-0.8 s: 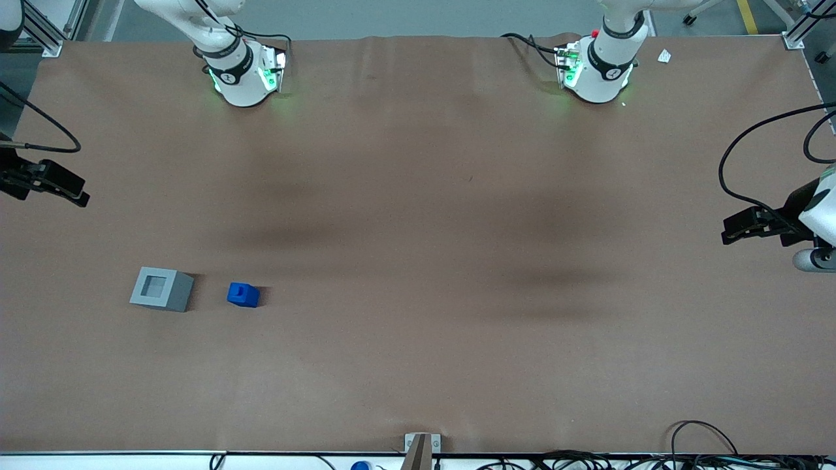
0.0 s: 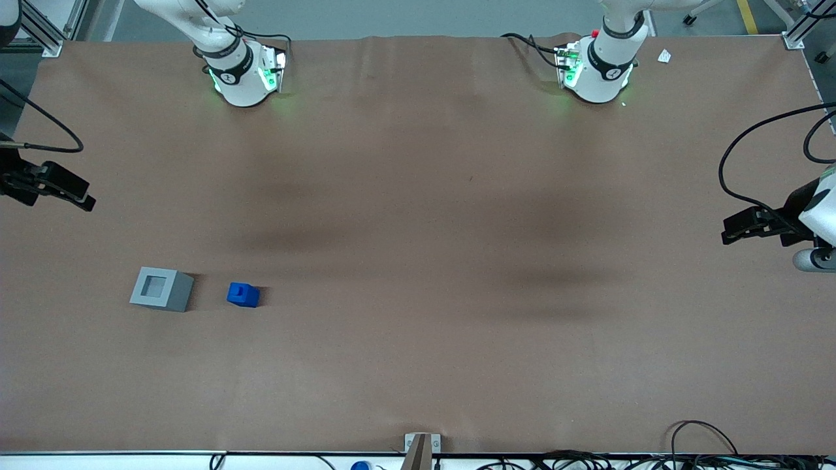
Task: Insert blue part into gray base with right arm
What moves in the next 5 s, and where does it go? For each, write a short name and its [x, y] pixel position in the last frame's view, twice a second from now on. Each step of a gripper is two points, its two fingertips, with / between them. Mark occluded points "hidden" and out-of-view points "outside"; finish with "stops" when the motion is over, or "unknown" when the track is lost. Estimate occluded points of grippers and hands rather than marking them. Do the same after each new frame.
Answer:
blue block: [243, 295] [243, 295] [243, 295] [243, 295] [243, 295] [243, 295] [243, 295] [244, 296] [220, 304] [168, 295] [143, 285]
gripper: [40, 202]/[92, 206] [97, 240]/[144, 242] [157, 274]/[198, 277] [198, 295]/[234, 298] [215, 296]/[250, 298] [225, 287]/[259, 289] [231, 288]/[257, 290] [234, 294]/[252, 296] [221, 304]/[240, 305] [138, 288]/[158, 292] [130, 285]/[151, 287]

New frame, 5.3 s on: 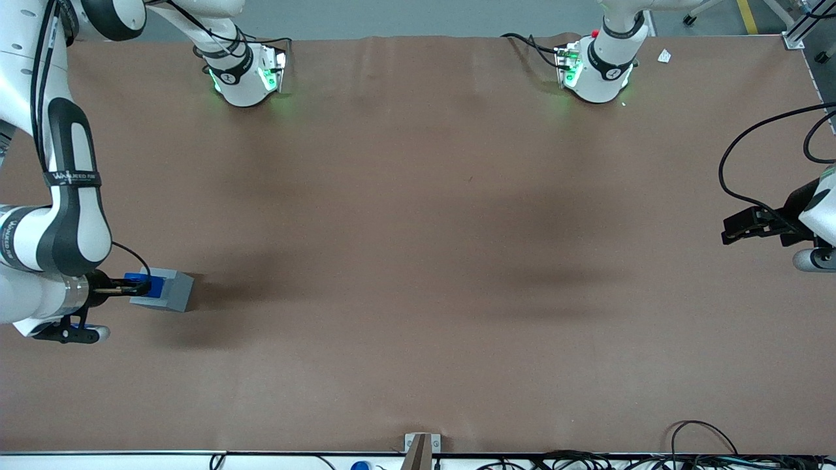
gripper: [128, 284]/[149, 286] [130, 281]/[150, 283] [128, 278]/[147, 280] [133, 278]/[152, 281] [133, 280]/[152, 283] [133, 288]/[152, 291] [124, 289]/[151, 294] [119, 291]/[154, 296] [91, 299]/[129, 305] [37, 270]/[84, 274] [32, 188]/[85, 192]

